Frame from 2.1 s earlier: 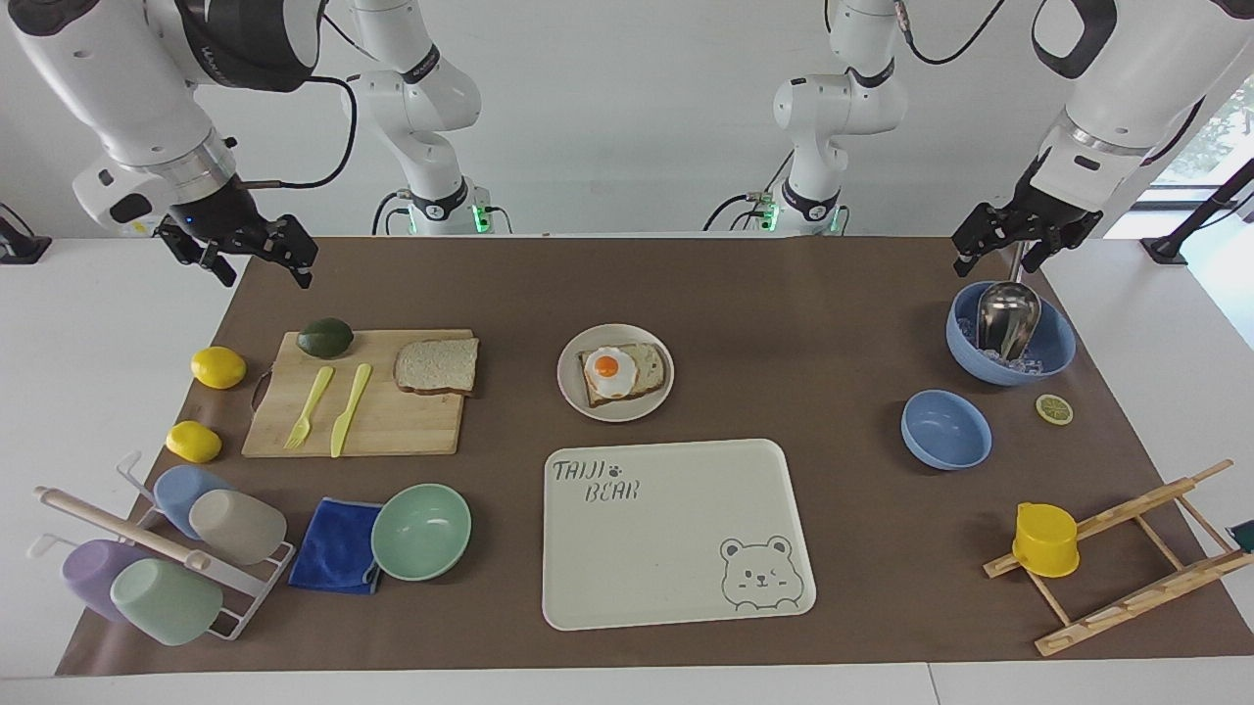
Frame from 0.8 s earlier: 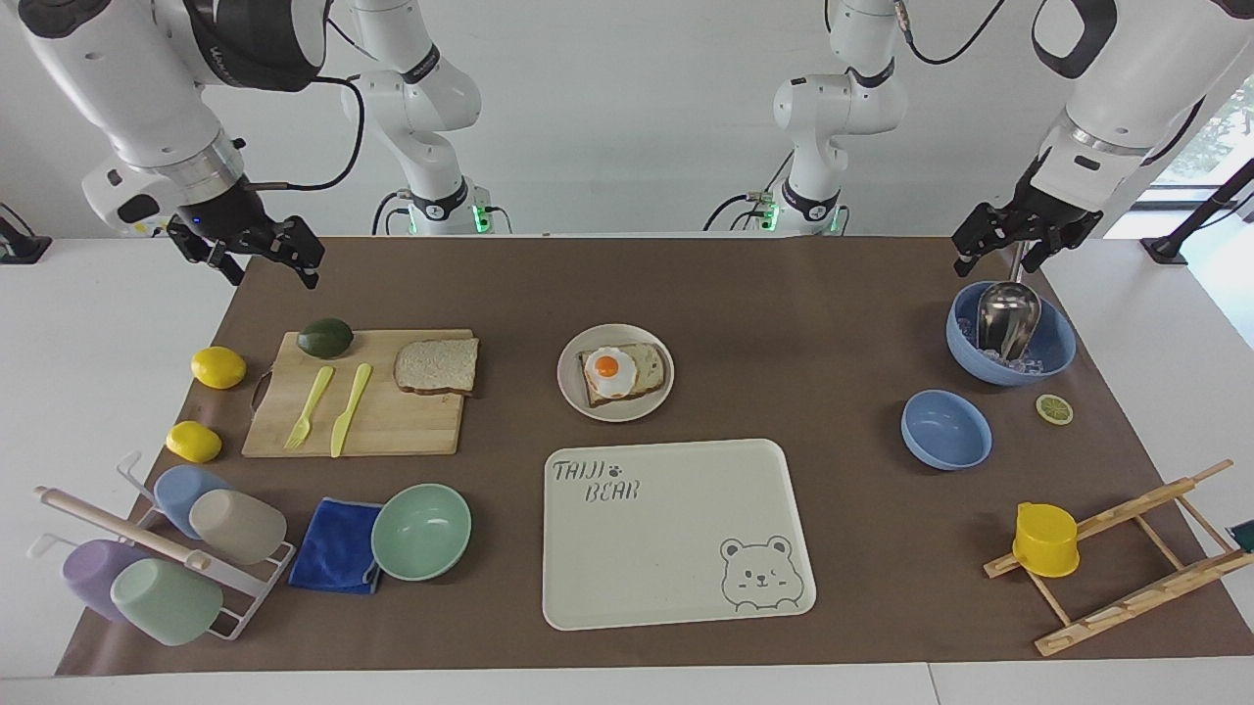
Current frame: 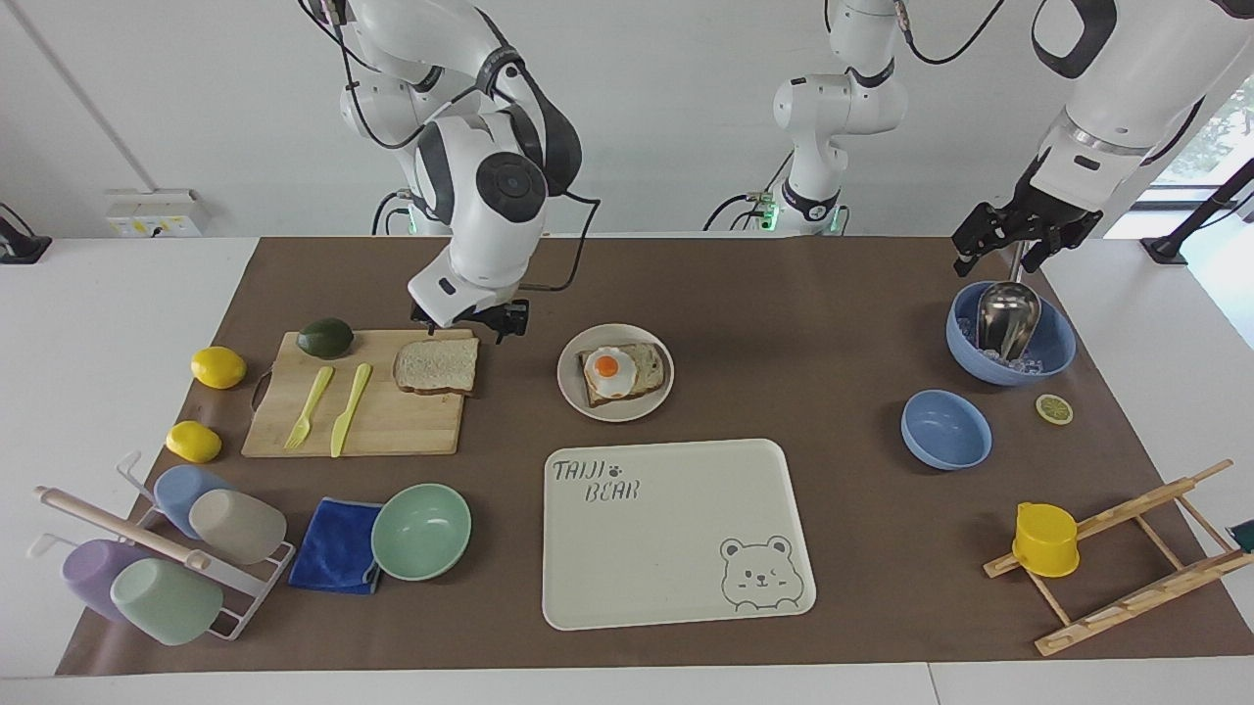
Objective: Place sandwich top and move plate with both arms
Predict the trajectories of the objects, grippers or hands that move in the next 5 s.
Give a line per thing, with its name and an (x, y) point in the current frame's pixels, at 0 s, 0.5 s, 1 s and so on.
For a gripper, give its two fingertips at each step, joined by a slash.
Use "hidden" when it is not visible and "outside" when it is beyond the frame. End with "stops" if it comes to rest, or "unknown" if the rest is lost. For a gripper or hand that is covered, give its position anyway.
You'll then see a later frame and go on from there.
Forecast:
plain bread slice: (437, 366) (437, 366) (437, 366) (437, 366) (437, 366) (432, 368) (459, 365) (540, 355) (582, 354) (604, 361) (614, 367)
robot's right gripper: (435, 332)/(496, 341) (456, 357)/(508, 367) (448, 356)/(497, 365) (444, 353)/(486, 361) (447, 354)/(482, 361) (457, 355)/(471, 358) (470, 349)/(475, 350) (554, 328)/(559, 328) (605, 330)/(610, 331) (625, 339)/(630, 339) (639, 346)/(643, 346)

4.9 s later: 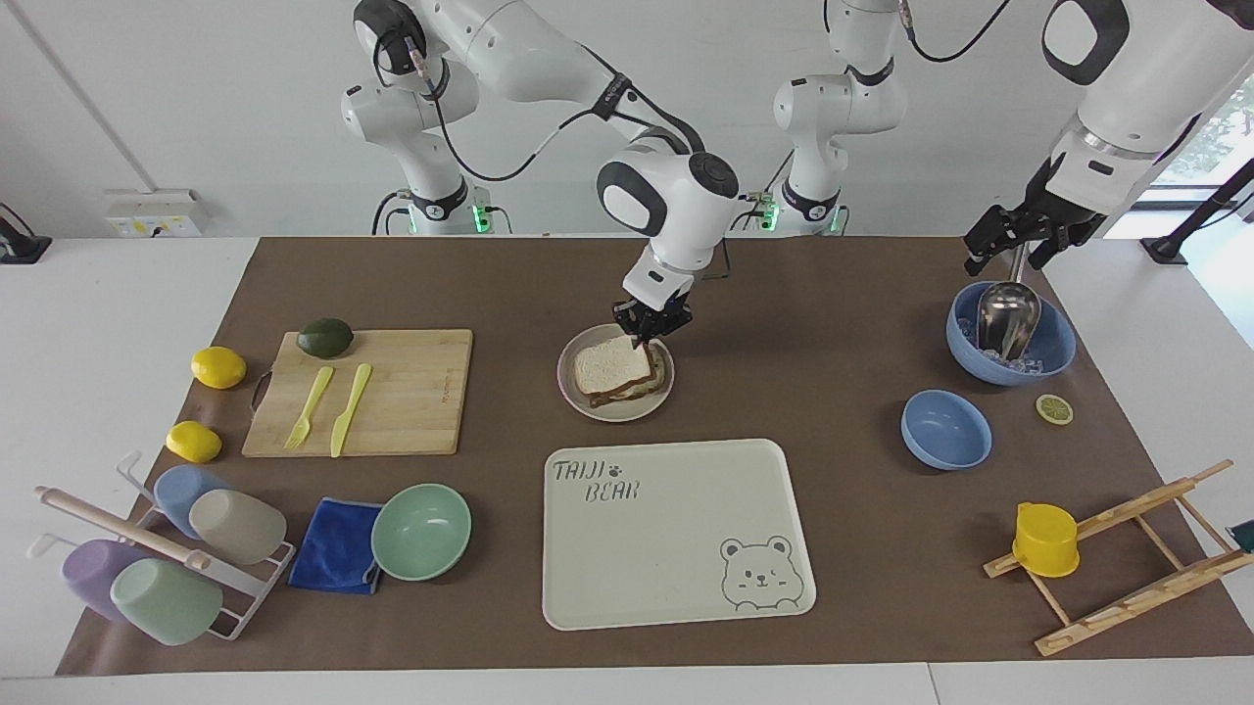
robot's left gripper: (976, 271)/(1035, 264) (976, 271)/(1035, 264) (974, 273)/(1033, 267) (966, 284)/(1024, 277) (895, 306)/(949, 298) (798, 330)/(848, 323) (716, 364)/(764, 358) (680, 383)/(727, 380) (661, 371)/(705, 370) (658, 367)/(698, 365) (661, 366)/(683, 365)
robot's right gripper: (637, 346)/(641, 346) (643, 350)/(657, 350) (629, 353)/(661, 353) (537, 351)/(591, 355) (396, 298)/(461, 307) (287, 267)/(354, 268) (255, 270)/(321, 273) (239, 269)/(306, 272) stops

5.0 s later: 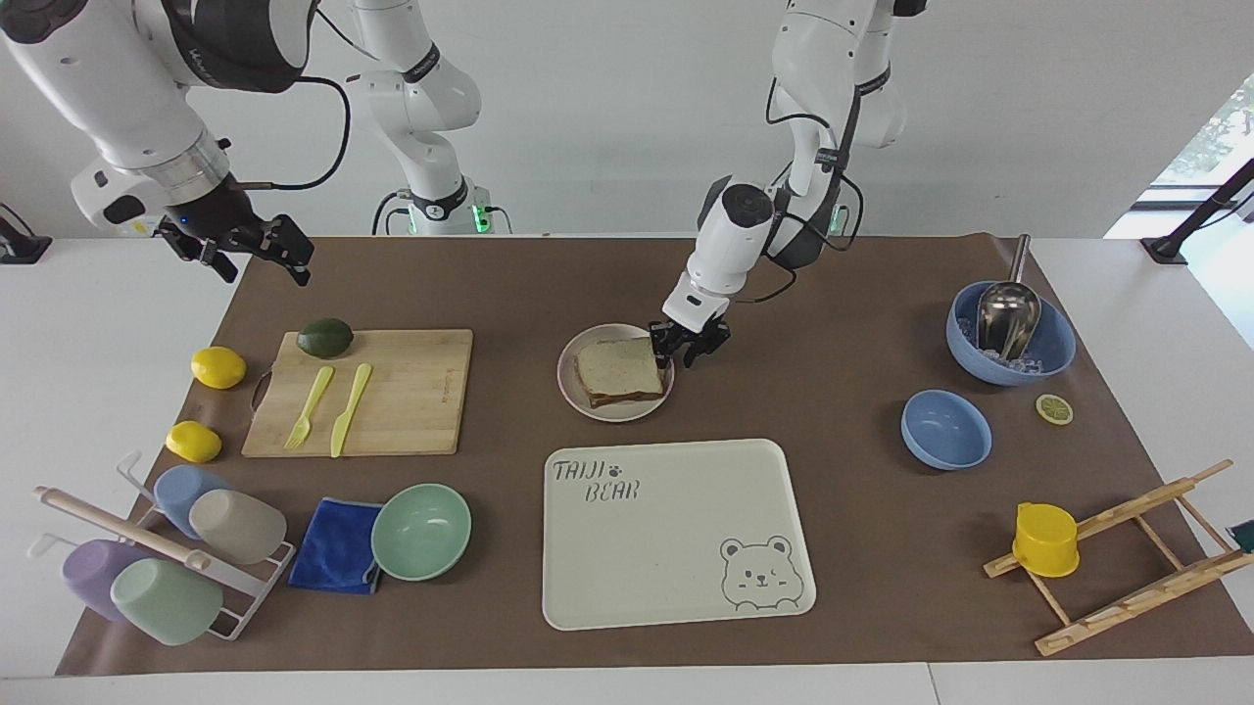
plain bread slice: (621, 370) (619, 370) (618, 370) (625, 371) (662, 399) (690, 464) (690, 508) (691, 519) stops
round beige plate: (615, 372) (615, 372) (614, 372) (621, 374) (656, 402) (682, 466) (682, 510) (683, 521) stops
bread slice with fried egg: (621, 372) (621, 372) (620, 373) (626, 376) (661, 404) (688, 468) (688, 512) (689, 522) stops
robot's left gripper: (661, 366)/(683, 365) (664, 364)/(671, 363) (665, 363)/(667, 363) (669, 362)/(671, 362) (716, 373)/(717, 373) (749, 438)/(750, 438) (737, 485)/(739, 485) (738, 490)/(740, 489) (727, 493)/(755, 480) (794, 478)/(834, 459) (865, 423)/(913, 404)

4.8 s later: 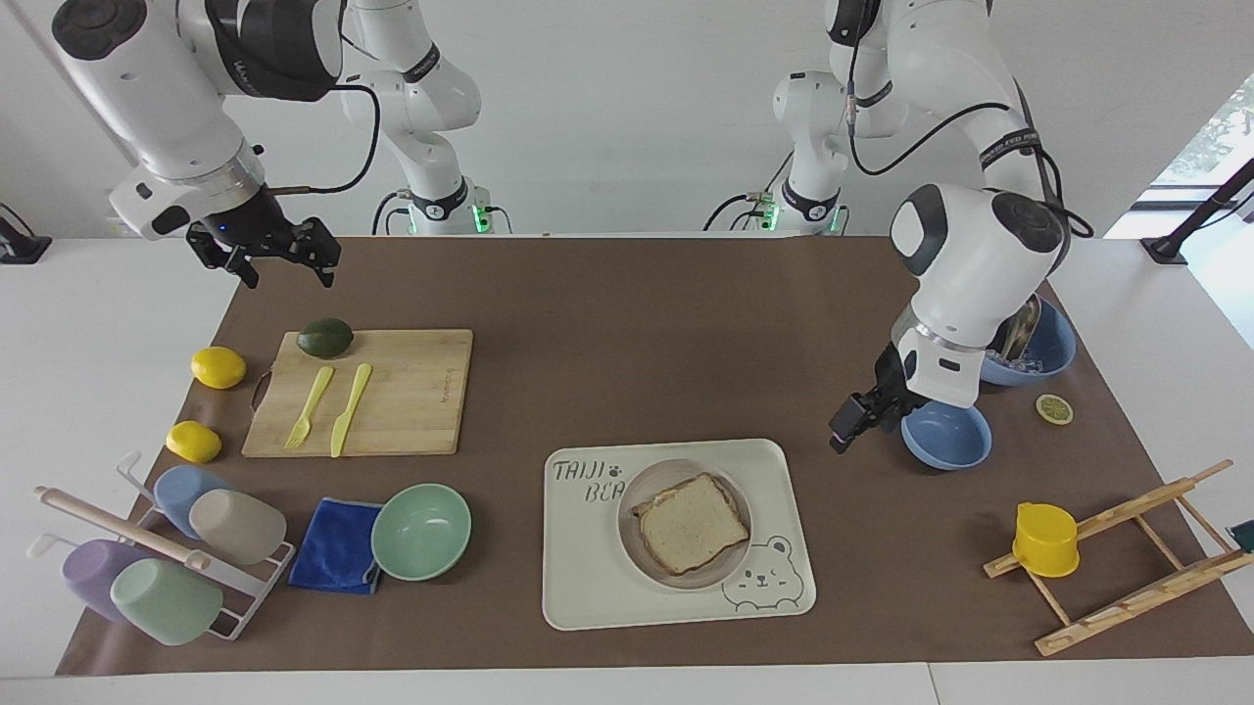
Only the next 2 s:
robot's left gripper: (837, 450)/(881, 431) (919, 360)/(974, 349) (954, 295)/(1012, 289) (953, 273)/(1015, 268) (950, 249)/(1015, 244)

